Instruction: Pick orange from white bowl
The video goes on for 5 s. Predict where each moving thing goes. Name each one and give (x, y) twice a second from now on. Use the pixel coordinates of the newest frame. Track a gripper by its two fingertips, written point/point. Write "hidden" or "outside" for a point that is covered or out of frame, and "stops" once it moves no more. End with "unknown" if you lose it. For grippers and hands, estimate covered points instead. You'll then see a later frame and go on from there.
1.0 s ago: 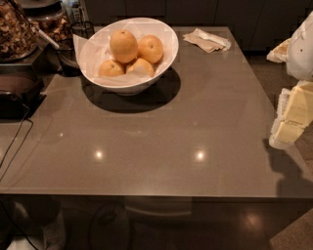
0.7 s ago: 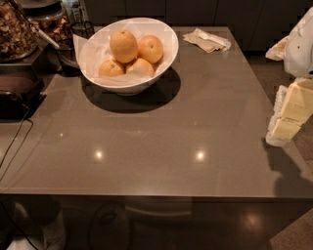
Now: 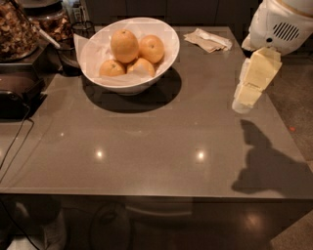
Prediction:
white gripper with yellow fingers: (240, 110)/(243, 46) (228, 101)/(232, 40) (213, 90)/(220, 34) (185, 73)/(197, 23) (177, 67)/(191, 19) (159, 58)/(173, 13) (149, 54)/(162, 10) (142, 52)/(156, 10) (131, 52)/(144, 12) (125, 52)/(137, 15) (120, 53)/(130, 17)

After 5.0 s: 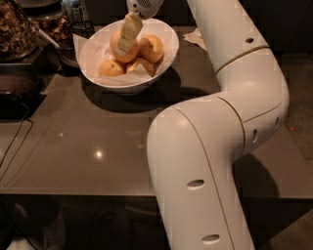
large orange: (124, 46) (124, 46) (124, 46) (124, 46) (124, 46) (123, 41) (119, 26) (123, 25) (128, 24) (131, 38) (130, 43)
white gripper with yellow fingers: (120, 53)/(130, 17) (119, 57)/(128, 23) (118, 61)/(127, 28) (119, 60)/(127, 34) (120, 59)/(126, 38) (119, 54)/(125, 33) (115, 41)/(123, 19) (118, 39)/(127, 17) (122, 38)/(131, 16) (124, 53)/(134, 29) (123, 58)/(134, 33)

